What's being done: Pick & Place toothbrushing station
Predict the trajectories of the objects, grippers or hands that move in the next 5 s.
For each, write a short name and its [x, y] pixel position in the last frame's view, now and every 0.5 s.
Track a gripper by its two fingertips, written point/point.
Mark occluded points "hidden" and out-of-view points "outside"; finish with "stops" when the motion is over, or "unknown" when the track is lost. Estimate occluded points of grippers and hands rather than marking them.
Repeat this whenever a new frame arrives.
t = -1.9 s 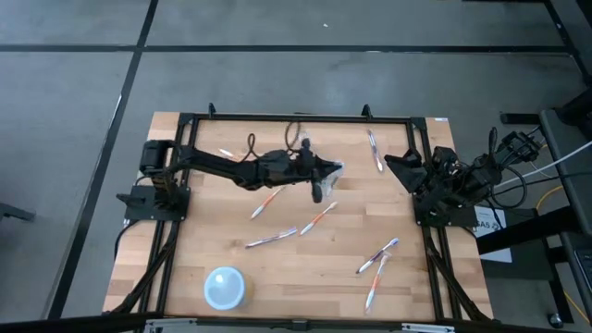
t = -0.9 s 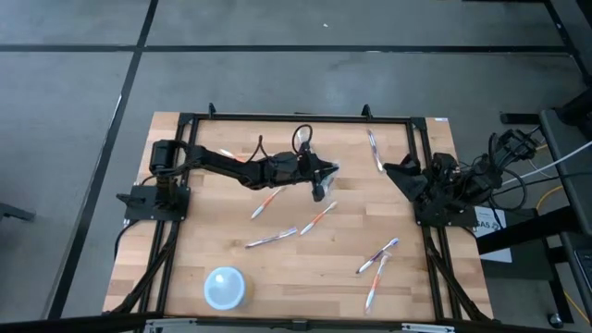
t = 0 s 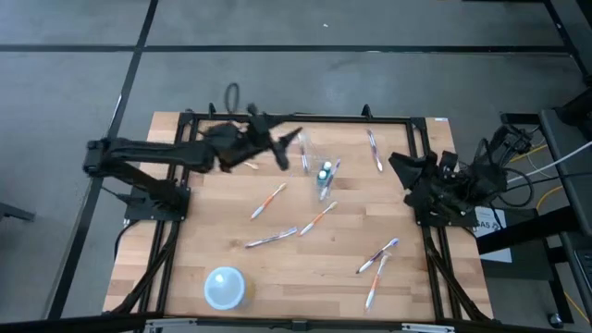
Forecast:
orange toothbrush: [268, 201] [268, 201] [268, 201] [268, 201] [270, 197] [272, 193] [275, 189] [303, 163] [331, 138] stops
robot's left gripper: [293, 115]/[301, 127] [269, 150]/[274, 161] [277, 182]/[282, 189] [275, 184]/[280, 190] [274, 188]/[279, 192] [273, 188]/[278, 192] [280, 186]/[280, 186] [327, 141]/[327, 141] [330, 125]/[330, 125] [332, 144]/[333, 144] [278, 108]/[282, 110]
robot's right gripper: [391, 159]/[393, 154] [378, 177]/[379, 173] [377, 175]/[378, 171] [377, 175]/[378, 171] [376, 175]/[377, 172] [373, 179]/[374, 175] [379, 183]/[378, 178] [388, 184]/[387, 178] stops

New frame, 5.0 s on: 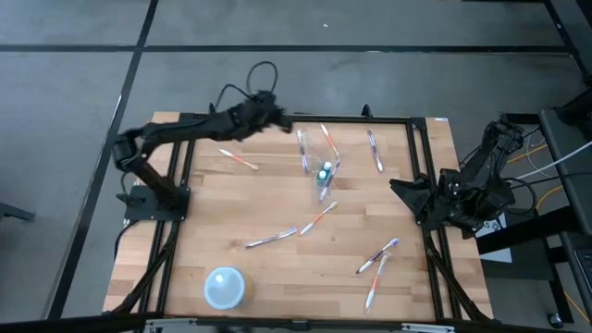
orange toothbrush: [239, 159] [239, 159] [239, 159] [239, 159] [237, 158] [231, 159] [225, 160] [227, 159] [259, 150] [292, 141] [309, 138]
robot's left gripper: [278, 108]/[282, 110] [249, 158]/[250, 166] [255, 164]/[253, 172] [257, 168]/[256, 175] [255, 167]/[255, 167] [260, 150]/[260, 151] [239, 161]/[239, 170] [237, 166]/[237, 173] [262, 169]/[263, 169] [290, 120]/[290, 120] [326, 127]/[326, 127]
robot's right gripper: [392, 186]/[391, 181] [391, 185]/[390, 180] [386, 190]/[386, 184] [388, 192]/[387, 187] [388, 192]/[387, 187] [387, 192]/[387, 187] [385, 195]/[385, 190] [384, 197]/[383, 191] [386, 195]/[387, 189] [397, 189]/[399, 183] [403, 190]/[403, 184]

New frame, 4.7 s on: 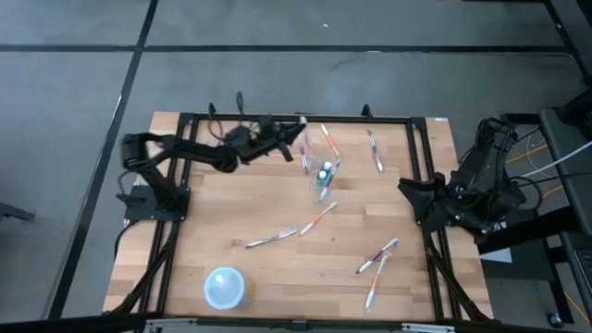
orange toothbrush: [305, 137] [312, 139] [318, 141] [327, 146] stops
purple toothbrush: [271, 238] [271, 238] [271, 238] [271, 238] [271, 238] [271, 238] [272, 237] [296, 206] [317, 169] [327, 164] [330, 175]
robot's left gripper: [306, 123]/[306, 123] [327, 130]/[328, 130] [325, 128]/[330, 134] [291, 113]/[298, 120] [278, 173]/[282, 180] [281, 219]/[282, 227] [285, 229]/[287, 237] [309, 208]/[309, 208] [325, 137]/[326, 137] [331, 155]/[331, 155] [331, 169]/[332, 170]
robot's right gripper: [400, 186]/[401, 180] [405, 194]/[405, 188] [395, 205]/[395, 200] [385, 206]/[385, 201] [373, 236]/[372, 231] [372, 253]/[371, 247] [387, 271]/[385, 266] [384, 255]/[382, 251] [384, 227]/[382, 222] [385, 226]/[383, 222] [386, 240]/[383, 237]

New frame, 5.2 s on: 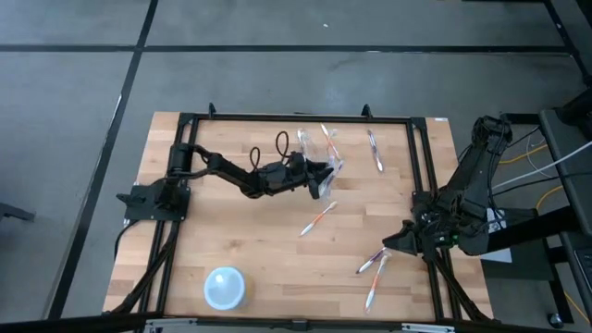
orange toothbrush: [318, 218] [318, 218] [318, 218] [318, 218] [324, 218] [299, 220] [271, 220] [265, 213] [262, 209] stops
robot's left gripper: [331, 164]/[334, 169] [332, 173]/[336, 182] [300, 206]/[305, 214] [314, 219]/[317, 225] [309, 225]/[312, 229] [282, 233]/[283, 233] [264, 224]/[269, 230] [266, 198]/[273, 206] [267, 192]/[273, 200] [268, 194]/[272, 201] [275, 196]/[279, 204]
robot's right gripper: [385, 245]/[383, 242] [382, 248]/[381, 244] [381, 242]/[380, 239] [384, 239]/[382, 236] [389, 238]/[388, 234] [391, 236]/[389, 232] [388, 243]/[386, 240] stops

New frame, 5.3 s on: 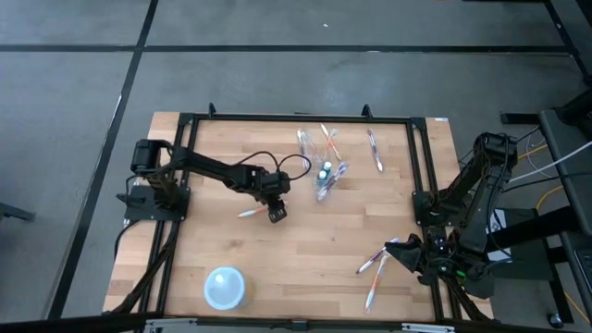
orange toothbrush: [262, 208] [265, 208] [292, 180] [310, 147] [321, 140] [324, 152] [314, 150] stops
robot's left gripper: [280, 200]/[283, 208] [282, 203]/[283, 206] [309, 183]/[309, 183] [313, 121]/[313, 122] [325, 122]/[325, 122] [329, 139]/[332, 142] [307, 114]/[317, 120] [288, 136]/[294, 135] [294, 139]/[299, 136] [295, 140]/[300, 138] [294, 144]/[301, 141]

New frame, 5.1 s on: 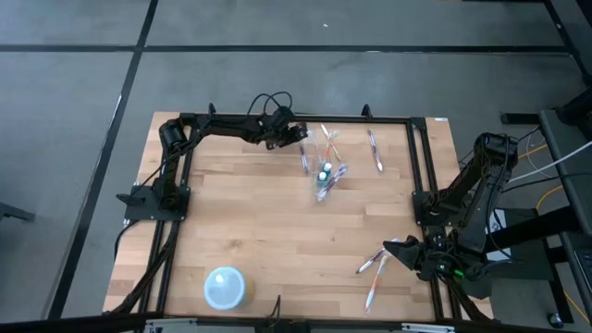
robot's left gripper: [297, 140]/[303, 138] [303, 138]/[307, 137] [301, 137]/[305, 136] [297, 140]/[301, 139] [299, 139]/[303, 138] [302, 142]/[306, 140] [306, 136]/[306, 136] [307, 129]/[309, 129] [304, 130]/[311, 128] [308, 142]/[314, 140] [305, 143]/[311, 142]

